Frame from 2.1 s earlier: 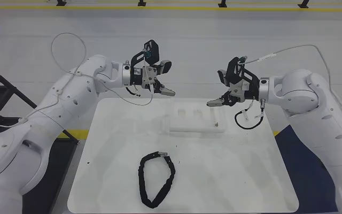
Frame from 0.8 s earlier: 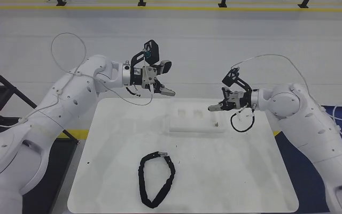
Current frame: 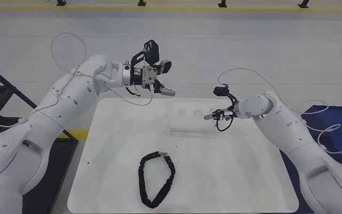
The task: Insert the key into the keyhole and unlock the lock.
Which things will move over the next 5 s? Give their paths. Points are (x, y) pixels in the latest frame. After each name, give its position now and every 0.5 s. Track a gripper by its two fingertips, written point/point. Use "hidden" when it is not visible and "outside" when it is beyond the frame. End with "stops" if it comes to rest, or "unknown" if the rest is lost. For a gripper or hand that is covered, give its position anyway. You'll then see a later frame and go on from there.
small metal key: (216, 125) (216, 125) (216, 125) (216, 125) (217, 124) (218, 123) (216, 120) (210, 118) (209, 116) (213, 113) (213, 113)
left gripper: (175, 94)/(170, 63) (175, 94)/(170, 63) (175, 94)/(170, 63) (175, 94)/(170, 63) (175, 94)/(170, 63) (175, 94)/(170, 63) (175, 94)/(170, 63) (175, 94)/(170, 63) (175, 94)/(170, 63) (173, 102)/(170, 72) (170, 123)/(169, 94)
right gripper: (204, 118)/(224, 116) (203, 121)/(227, 125) (203, 121)/(227, 126) (210, 123)/(223, 127) (215, 123)/(220, 127) (216, 122)/(220, 125) (215, 119)/(218, 121) (210, 116)/(212, 118) (210, 116)/(212, 117) (215, 113)/(216, 114) (215, 113)/(216, 114)

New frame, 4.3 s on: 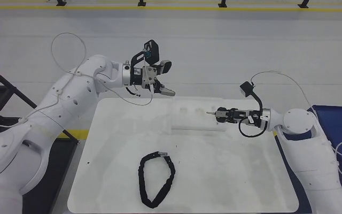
small metal key: (213, 113) (213, 113) (213, 113) (213, 113) (213, 113) (213, 113) (213, 113) (213, 113) (213, 113) (213, 113) (209, 123)
black sleeved chain lock: (157, 179) (157, 179) (157, 179) (157, 179) (157, 179) (157, 179) (157, 179) (157, 179) (157, 179) (159, 175) (167, 157)
left gripper: (175, 94)/(170, 63) (171, 114)/(169, 85) (168, 135)/(168, 107) (164, 149)/(166, 123) (163, 149)/(164, 123) (161, 155)/(163, 129) (158, 163)/(163, 140) (160, 159)/(163, 146) (162, 156)/(164, 150) (169, 150)/(170, 145) (173, 139)/(174, 133)
right gripper: (215, 113)/(216, 114) (215, 113)/(216, 114) (215, 113)/(216, 114) (215, 113)/(216, 114) (215, 113)/(216, 114) (215, 113)/(216, 114) (215, 113)/(216, 114) (215, 113)/(216, 114) (215, 113)/(216, 114) (215, 113)/(216, 114) (212, 122)/(213, 124)

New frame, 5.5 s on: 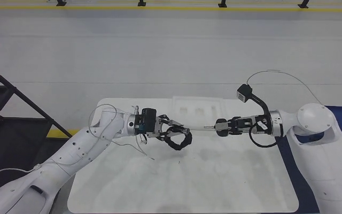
small metal key: (212, 127) (212, 127) (208, 129) (204, 130) (202, 131) (201, 130) (200, 129) (200, 131) stops
black sleeved chain lock: (178, 138) (179, 136) (181, 137) (183, 138) (185, 139) (185, 139) (185, 139) stops
left gripper: (183, 132)/(184, 126) (184, 127)/(185, 120) (186, 128)/(187, 121) (188, 129)/(188, 123) (189, 130)/(189, 123) (189, 129)/(190, 123) (190, 129)/(190, 123) (190, 131)/(191, 125) (191, 134)/(192, 128) stops
right gripper: (214, 127)/(215, 128) (214, 127)/(215, 128) (210, 129)/(211, 130) (206, 131)/(207, 132) (204, 131)/(205, 132) (203, 131)/(204, 132) (202, 130)/(203, 132) (201, 131)/(202, 133) stops

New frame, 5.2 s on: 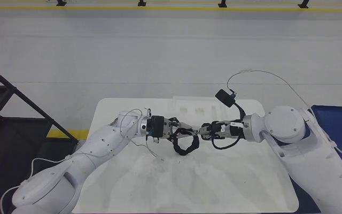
small metal key: (199, 132) (198, 128) (198, 124) (197, 120) (197, 121) (196, 122) (196, 123) (197, 125) (197, 127) (196, 128) (196, 130)
black sleeved chain lock: (186, 141) (183, 139) (180, 138) (176, 136) (176, 137) (176, 137) (177, 138) (177, 139) stops
left gripper: (191, 134)/(192, 127) (188, 131)/(190, 124) (186, 128)/(187, 121) (184, 125)/(185, 118) (184, 125)/(185, 119) (184, 126)/(184, 120) (184, 127)/(185, 121) (185, 128)/(186, 122) (185, 130)/(186, 123) (185, 131)/(186, 124) (186, 133)/(187, 127)
right gripper: (199, 131)/(200, 133) (201, 134)/(206, 134) (202, 138)/(212, 135) (204, 142)/(218, 136) (200, 146)/(213, 127) (195, 151)/(207, 119) (191, 153)/(204, 114) (189, 153)/(202, 115) (189, 151)/(202, 114) (195, 144)/(206, 110) (198, 139)/(200, 123)

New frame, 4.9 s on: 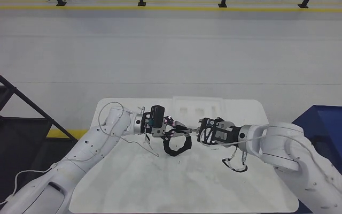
small metal key: (196, 130) (196, 131) (196, 131) (196, 131) (196, 130) (194, 132) (186, 140) (182, 148) stops
black sleeved chain lock: (177, 141) (178, 142) (178, 142) (181, 144) (184, 146) (183, 147) (177, 149) stops
left gripper: (185, 133)/(186, 127) (186, 133)/(187, 127) (186, 133)/(187, 127) (186, 134)/(187, 127) (186, 134)/(188, 128) (184, 136)/(185, 129) (176, 142)/(177, 136) (172, 147)/(175, 142) (174, 147)/(177, 127) (174, 137)/(175, 107) (169, 116)/(169, 85)
right gripper: (199, 141)/(200, 120) (196, 133)/(197, 129) (196, 134)/(197, 128) (196, 132)/(197, 128) (196, 131)/(197, 128) (195, 133)/(198, 126) (194, 140)/(208, 114) (194, 141)/(211, 111) (196, 141)/(209, 110) (199, 134)/(209, 103) (204, 118)/(213, 88)

